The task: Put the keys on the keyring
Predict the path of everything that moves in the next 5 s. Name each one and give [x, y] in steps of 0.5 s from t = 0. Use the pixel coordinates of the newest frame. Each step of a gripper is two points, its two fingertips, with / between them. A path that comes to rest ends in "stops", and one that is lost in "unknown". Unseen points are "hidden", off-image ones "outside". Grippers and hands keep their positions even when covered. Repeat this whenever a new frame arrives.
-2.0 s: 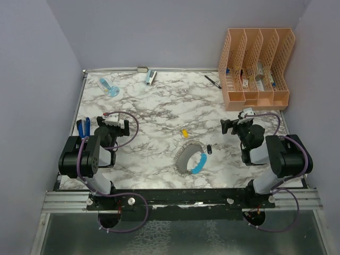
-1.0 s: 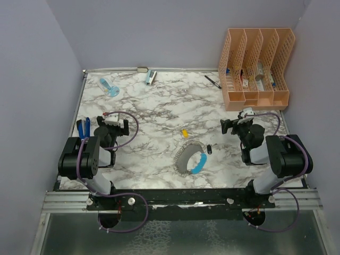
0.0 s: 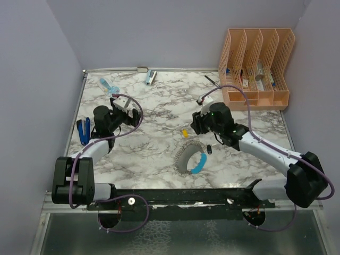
metal keyring holder with blue handle: [190, 158] [190, 158] [190, 158] [190, 158] [190, 158] [190, 158] [189, 157] [188, 153] [185, 153] [184, 157] [187, 155]
robot's left gripper: [128, 104]/[142, 112] [129, 109]/[142, 117] [138, 109]/[149, 121] [140, 111]/[151, 124] [141, 111]/[151, 124] [141, 111]/[151, 124] [141, 111]/[151, 124] [150, 108]/[158, 122] [169, 129]/[171, 143] [166, 123]/[170, 136] [146, 110]/[156, 121]
robot's right gripper: [191, 125]/[197, 121] [184, 152]/[190, 148] [193, 165]/[198, 162] [191, 168]/[195, 166] [190, 169]/[193, 167] [190, 170]/[192, 169] [190, 171]/[190, 170] [187, 161]/[187, 160] [175, 151]/[176, 150] [179, 155]/[181, 154] [176, 171]/[179, 169]

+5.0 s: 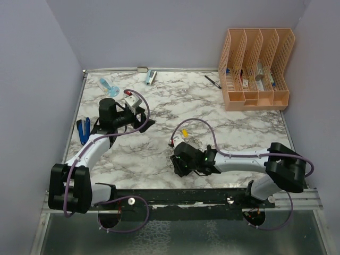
metal keyring holder with blue handle: [187, 155] [187, 152] [189, 152] [188, 153] [182, 154] [180, 155] [176, 155] hidden hidden [169, 152] [168, 151]
robot's left gripper: [146, 110]/[155, 121] [145, 110]/[155, 121] [146, 110]/[155, 121] [158, 118]/[164, 131] [167, 126]/[168, 144] [168, 134]/[166, 154] [170, 144]/[167, 159] [171, 156]/[171, 157] stops
robot's right gripper: [175, 171]/[179, 168] [173, 166]/[176, 164] [180, 164]/[181, 164] [181, 161]/[181, 160] [173, 158]/[173, 158] [169, 156]/[169, 155] [167, 155]/[167, 154] [169, 153]/[170, 153] [175, 151]/[178, 148] [177, 155]/[180, 151] [173, 153]/[176, 150]

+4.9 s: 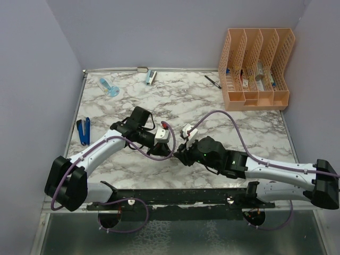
metal keyring holder with blue handle: [168, 151] [168, 151] [172, 149] [173, 149] [173, 150] [174, 150] [173, 149] [172, 149] [167, 146] [165, 145] [164, 151]
robot's left gripper: [172, 155]/[172, 156] [171, 156]/[171, 157] [172, 143]/[170, 151] [172, 142]/[170, 151] [175, 143]/[173, 153] [175, 152]/[175, 153] [175, 151]/[175, 152] [174, 150]/[174, 151] [169, 146]/[169, 147] [167, 147]/[167, 148] [163, 152]/[163, 153]
robot's right gripper: [174, 153]/[177, 150] [173, 152]/[174, 151] [176, 150]/[177, 150] [177, 150]/[178, 150] [176, 153]/[176, 153] [177, 153]/[177, 153] [179, 152]/[180, 152] [180, 150]/[180, 150] [183, 151]/[184, 151] [181, 151]/[185, 147] [176, 155]/[179, 148]

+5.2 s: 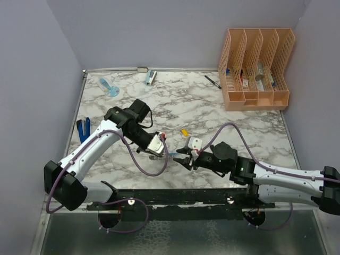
metal keyring holder with blue handle: [163, 155] [161, 159] [161, 164] [160, 167] [161, 167] [160, 167] [159, 167] [159, 167] [159, 166] [161, 164] [163, 162]
robot's right gripper: [173, 158]/[175, 152] [166, 159]/[167, 156] [162, 157]/[163, 153] [161, 156]/[162, 152] [168, 148]/[170, 143] [166, 157]/[167, 150] [165, 161]/[165, 155] [165, 156]/[166, 151] [164, 157]/[164, 153] [164, 157]/[164, 157] [167, 160]/[167, 159]

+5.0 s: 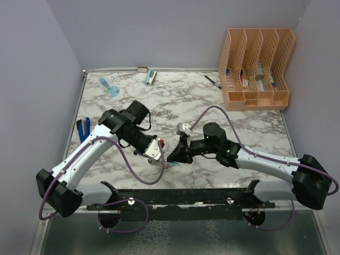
metal keyring holder with blue handle: [163, 162] [171, 161] [173, 158] [174, 158] [175, 159] [175, 159] [173, 159] [170, 157] [166, 154] stops
robot's left gripper: [161, 156]/[159, 160] [169, 149]/[162, 163] [173, 149]/[167, 163] [173, 155]/[171, 158] [173, 155]/[172, 158] [174, 154]/[173, 157] [175, 153]/[173, 156] [172, 150]/[171, 153] [170, 150]/[169, 153] stops
robot's right gripper: [167, 160]/[167, 159] [172, 154]/[172, 154] [171, 151]/[172, 151] [171, 151]/[172, 151] [172, 151]/[172, 150] [174, 150]/[174, 150] [175, 151]/[176, 150] [178, 153]/[178, 153] [179, 156]/[180, 152] [173, 156]/[175, 151] [169, 153]/[169, 151]

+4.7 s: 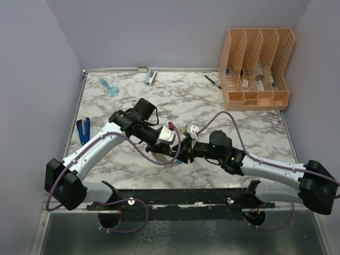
metal keyring holder with blue handle: [166, 156] [166, 155] [166, 155] [168, 156] [168, 156] [168, 155] [169, 154] [172, 154] [177, 157] [180, 157] [180, 158]
robot's left gripper: [171, 152]/[170, 155] [170, 152]/[170, 155] [170, 137]/[169, 143] [171, 133]/[169, 141] [172, 136]/[170, 150] [173, 137]/[172, 148] [173, 142]/[173, 146] [175, 141]/[174, 145] [177, 141]/[176, 145] [174, 141]/[173, 145] [175, 142]/[174, 147]
robot's right gripper: [170, 154]/[171, 149] [169, 153]/[169, 152] [169, 151]/[169, 150] [170, 152]/[171, 151] [170, 150]/[170, 149] [169, 149]/[170, 148] [170, 148]/[171, 148] [174, 147]/[175, 146] [179, 148]/[180, 147] stops

